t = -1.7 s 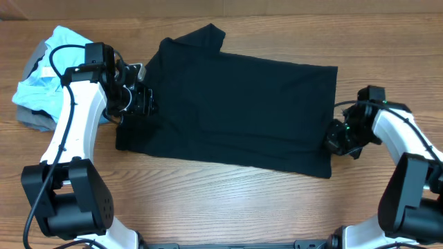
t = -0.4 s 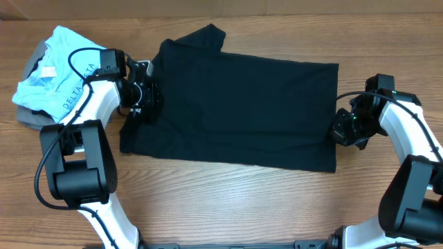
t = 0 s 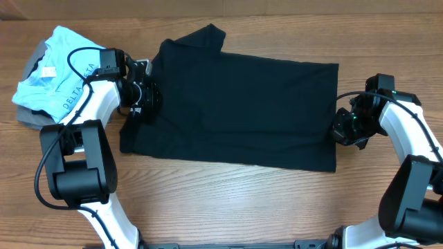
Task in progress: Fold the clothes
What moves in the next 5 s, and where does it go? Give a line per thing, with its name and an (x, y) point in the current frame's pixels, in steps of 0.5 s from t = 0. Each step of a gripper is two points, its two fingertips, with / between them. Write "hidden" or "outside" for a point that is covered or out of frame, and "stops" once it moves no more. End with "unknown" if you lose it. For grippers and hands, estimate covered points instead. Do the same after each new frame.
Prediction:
robot's left gripper: (150, 98)/(161, 97) (159, 98)/(161, 98) (159, 92)/(159, 92) (154, 87)/(154, 87) (152, 83)/(152, 83) (140, 91)/(150, 90) (134, 103)/(149, 101) (146, 115)/(146, 115) (130, 122)/(136, 121) (131, 115)/(139, 113) (132, 122)/(139, 120)
robot's right gripper: (329, 138)/(329, 138) (329, 138)/(329, 138) (329, 136)/(329, 136) (331, 135)/(331, 136) (334, 129)/(334, 129) (330, 126)/(344, 139) (322, 128)/(336, 140) (321, 130)/(329, 136) (324, 127)/(337, 135) (326, 139)/(337, 148) (325, 162)/(325, 163)

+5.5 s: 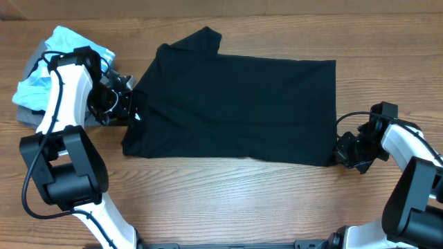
robot's left gripper: (134, 124)/(143, 122) (129, 142)/(137, 140) (136, 146)/(141, 145) (133, 141)/(133, 141) (122, 137)/(132, 135) (132, 147)/(133, 147) (129, 143)/(129, 143) (107, 131)/(116, 129) (109, 100)/(117, 100) (126, 126)/(134, 125) (141, 147)/(144, 146)
robot's right gripper: (335, 161)/(335, 161) (336, 162)/(336, 162) (336, 162)/(336, 162) (337, 163)/(337, 163) (338, 164)/(339, 165) (339, 164)/(340, 165) (339, 166)/(340, 167) (340, 164)/(351, 174) (345, 131)/(354, 140) (337, 148)/(341, 152) (327, 158)/(330, 162)

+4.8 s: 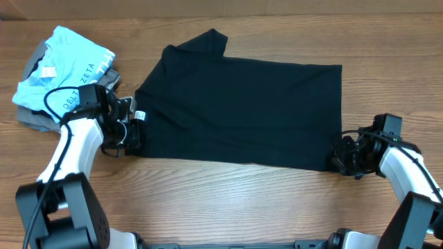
black T-shirt: (236, 106) (236, 106) (235, 108) (232, 117) (229, 125) stops
robot's left gripper: (139, 139)/(144, 138) (135, 156)/(135, 156) (139, 144)/(139, 144) (131, 173)/(131, 173) (119, 158)/(124, 156) (180, 117)/(186, 117) (184, 127)/(190, 127) (188, 128)/(188, 128) (191, 111)/(191, 111) (179, 122)/(186, 122) (166, 139)/(176, 140)
robot's right gripper: (328, 157)/(331, 160) (329, 163)/(331, 165) (330, 164)/(332, 167) (337, 183)/(339, 186) (345, 156)/(351, 162) (340, 147)/(348, 154) (340, 148)/(347, 154) (340, 149)/(347, 155) (340, 149)/(347, 155) (341, 150)/(346, 155) (326, 156)/(332, 162)

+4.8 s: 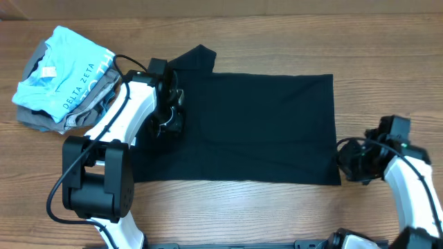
robot's left gripper: (170, 133)/(179, 134) (164, 158)/(175, 158) (149, 178)/(150, 178) (148, 169)/(153, 168) (154, 93)/(173, 94) (174, 60)/(192, 62) (180, 67)/(194, 71) (183, 68)/(184, 68) (177, 68)/(178, 68) (171, 82)/(171, 82) (170, 83)/(170, 83)
robot's right gripper: (333, 159)/(340, 166) (330, 159)/(331, 160) (330, 156)/(331, 157) (331, 146)/(336, 151) (340, 89)/(348, 97) (344, 75)/(353, 87) (344, 88)/(354, 100) (346, 88)/(357, 99) (341, 71)/(353, 79) (329, 69)/(343, 78) (313, 76)/(322, 81)

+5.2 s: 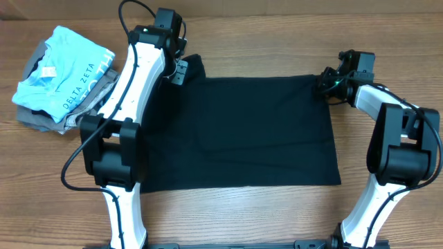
black T-shirt: (225, 129) (228, 130) (228, 137) (228, 148) (230, 154) stops
robot's left gripper: (169, 80)/(169, 80) (164, 84)/(164, 84) (150, 99)/(151, 99) (145, 117)/(145, 117) (145, 142)/(145, 142) (142, 153)/(147, 153) (138, 151)/(152, 153) (165, 139)/(181, 142) (180, 159)/(180, 160) (184, 146)/(192, 148) (174, 137)/(188, 141)
robot's right gripper: (319, 81)/(319, 81) (329, 79)/(329, 79) (333, 91)/(333, 91) (334, 122)/(334, 122) (339, 143)/(339, 143) (340, 153)/(345, 156) (336, 149)/(353, 158) (324, 119)/(337, 129) (326, 113)/(340, 121) stops

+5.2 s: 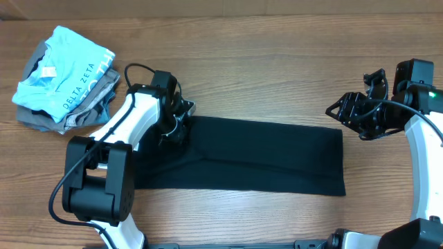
black T-shirt: (230, 155) (230, 155) (233, 155) (231, 155) (229, 155) (221, 156) (217, 155) (218, 152) (219, 151) (223, 151) (237, 151)
robot's left gripper: (178, 141)/(186, 143) (189, 160)/(189, 160) (195, 175)/(196, 175) (186, 163)/(187, 163) (153, 140)/(153, 140) (135, 147)/(135, 147) (135, 148)/(137, 147) (134, 148)/(139, 146) (136, 127)/(141, 126) (161, 150)/(165, 149) (160, 140)/(162, 140)
robot's right gripper: (327, 113)/(342, 122) (327, 114)/(342, 123) (328, 114)/(343, 123) (328, 113)/(344, 122) (329, 112)/(345, 120) (333, 108)/(350, 118) (314, 141)/(323, 146) (323, 128)/(331, 133) (335, 131)/(337, 133) (322, 150)/(322, 150) (341, 156)/(341, 156)

